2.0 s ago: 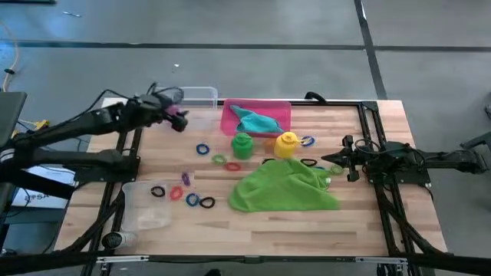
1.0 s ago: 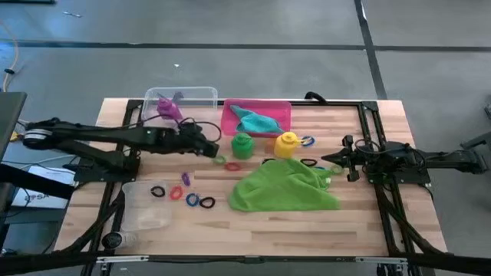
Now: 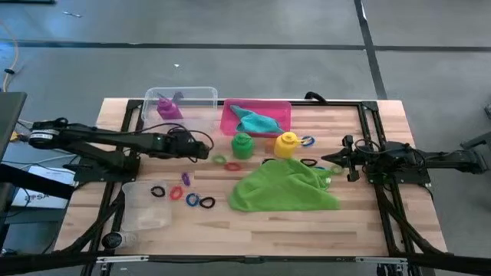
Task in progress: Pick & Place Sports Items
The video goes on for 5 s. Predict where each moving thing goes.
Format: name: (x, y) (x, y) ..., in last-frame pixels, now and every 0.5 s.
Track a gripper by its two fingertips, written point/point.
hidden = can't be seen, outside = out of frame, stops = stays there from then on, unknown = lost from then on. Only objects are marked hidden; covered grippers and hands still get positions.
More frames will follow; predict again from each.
blue hair tie: hidden hidden hidden hidden hidden hidden (170, 186) (153, 191) (141, 194) stops
left gripper: (201, 156)/(203, 144) (202, 155)/(203, 144) (201, 155)/(202, 145) (201, 152)/(202, 149) (203, 156)/(204, 153) (198, 164)/(199, 161) (173, 178)/(175, 176) (148, 188)/(151, 186) (136, 191)/(139, 189) (134, 192)/(140, 189) (133, 193)/(143, 188)

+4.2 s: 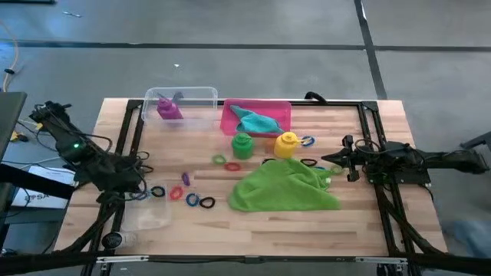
left gripper: (135, 191)/(138, 189) (134, 192)/(141, 188) (132, 194)/(144, 187) (147, 191)/(160, 185) (164, 188)/(176, 182) (176, 184)/(187, 176) (180, 181)/(192, 173) (180, 182)/(191, 174) (180, 182)/(190, 174) stops

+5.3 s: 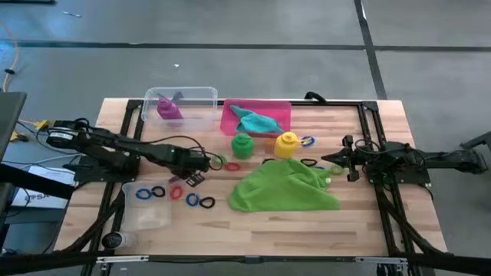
purple hair tie: (176, 179) (176, 179) hidden hidden hidden hidden hidden (157, 190) stops
left gripper: (181, 179)/(183, 176) (181, 178)/(183, 175) (174, 180)/(177, 177) (168, 182)/(170, 179) (156, 185)/(159, 182) (141, 188)/(144, 186) (136, 192)/(142, 184) (140, 191)/(146, 182) (149, 189)/(153, 180) (158, 190)/(163, 181) (166, 190)/(174, 181)

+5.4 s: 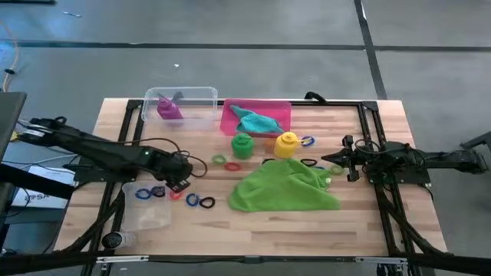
red hair tie: (176, 192) (176, 192) (176, 192) (176, 192) (176, 192) (176, 192) (176, 191) (176, 191) hidden hidden (141, 196)
left gripper: (173, 190)/(182, 182) (175, 192)/(183, 183) (175, 193)/(183, 185) (175, 194)/(183, 186) (175, 194)/(183, 186) (176, 193)/(181, 187) (177, 191)/(180, 188) (178, 188)/(181, 185) (181, 179)/(183, 176) (165, 185)/(167, 182) (148, 190)/(151, 188)

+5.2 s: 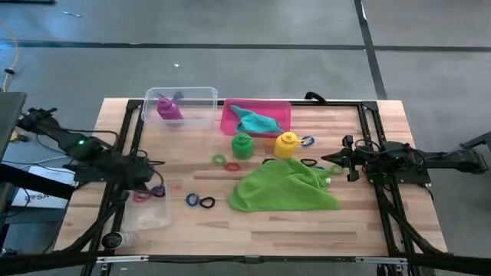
left gripper: (142, 192)/(145, 190) (138, 192)/(141, 190) (134, 192)/(139, 189) (135, 194)/(145, 187) (146, 194)/(157, 186) (162, 193)/(174, 186) (176, 196)/(187, 188) (185, 199)/(195, 191) (188, 202)/(198, 194) (190, 204)/(199, 195) (192, 203)/(199, 196)

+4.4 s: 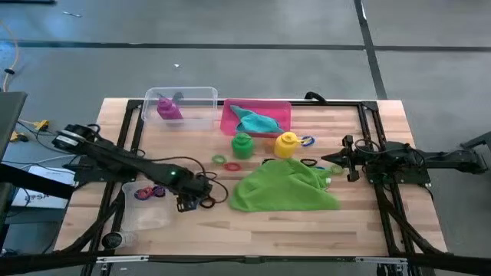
blue hair tie: hidden hidden hidden hidden (194, 189) (193, 187) (193, 183) (199, 176) (208, 170) (213, 177) (196, 181)
black hair tie: (207, 202) (207, 202) (205, 202) (205, 197) (206, 193) (205, 190) (204, 185) (205, 184) (205, 187) (195, 185) (195, 185)
left gripper: (189, 204)/(199, 195) (192, 203)/(199, 195) (195, 200)/(197, 197) (195, 194)/(197, 191) (194, 188)/(197, 186) (192, 183)/(194, 181) (192, 180)/(194, 177) (199, 173)/(202, 171) (208, 167)/(210, 164) (213, 173)/(216, 171) (195, 176)/(197, 174)

